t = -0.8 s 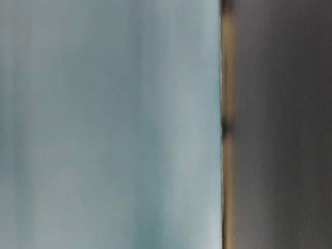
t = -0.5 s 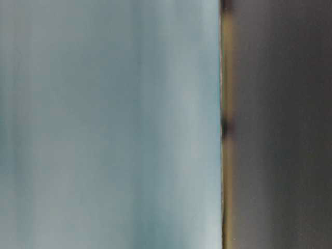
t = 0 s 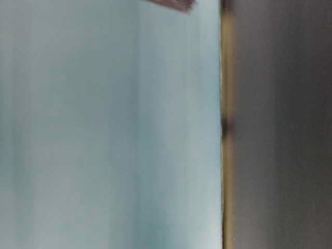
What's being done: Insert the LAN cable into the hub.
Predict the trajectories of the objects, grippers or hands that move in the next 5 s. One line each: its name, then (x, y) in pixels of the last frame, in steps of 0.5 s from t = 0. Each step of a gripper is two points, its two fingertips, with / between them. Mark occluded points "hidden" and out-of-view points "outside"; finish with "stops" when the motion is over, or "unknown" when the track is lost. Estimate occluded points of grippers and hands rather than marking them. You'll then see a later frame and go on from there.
grey USB hub: hidden hidden hidden hidden hidden hidden (313, 209) (301, 208) (299, 208) (300, 206) (274, 197)
blue LAN cable: hidden hidden hidden hidden hidden hidden hidden hidden hidden (327, 113) (320, 94)
left gripper: outside (175, 228)/(181, 233) (260, 227)/(268, 232) (320, 221)/(325, 227) (331, 213)/(331, 224) (331, 221)/(331, 232) (308, 221)/(325, 227) (290, 218)/(311, 225) (289, 219)/(309, 226) (287, 215)/(309, 225) (265, 199)/(286, 208)
right gripper: (188, 9)/(196, 0) (207, 31)/(221, 11) (199, 36)/(211, 14) (196, 39)/(206, 14) (201, 35)/(212, 8) (234, 22)/(249, 2) (298, 39)/(316, 22) (328, 69)/(331, 50) (331, 81)/(331, 73) (331, 91)/(331, 89) (318, 89)/(330, 85)

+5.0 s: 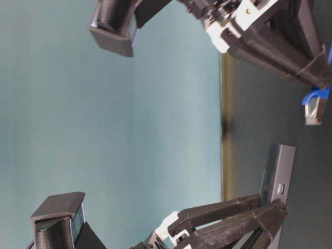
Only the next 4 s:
grey USB hub: (274, 197) (276, 197) (278, 197) (283, 196) (284, 193) (285, 189) (285, 186) (288, 187) (290, 187)
blue LAN cable: (320, 94) (306, 89) (302, 87) (306, 89) (310, 92) (313, 95) (317, 98) (300, 76) (301, 75)
left gripper: (265, 199)/(286, 208) (266, 200)/(287, 209) (268, 199)/(290, 209) (272, 196)/(295, 207) (276, 189)/(297, 200) (279, 179)/(299, 190) (282, 169)/(301, 180) (281, 171)/(301, 183) (284, 170)/(303, 179)
right gripper: (319, 89)/(330, 85) (298, 104)/(309, 99) (292, 109)/(303, 105) (297, 109)/(308, 104) (302, 107)/(313, 102) (307, 105)/(318, 100) (312, 103)/(324, 98) (293, 104)/(304, 98) (283, 100)/(315, 92)

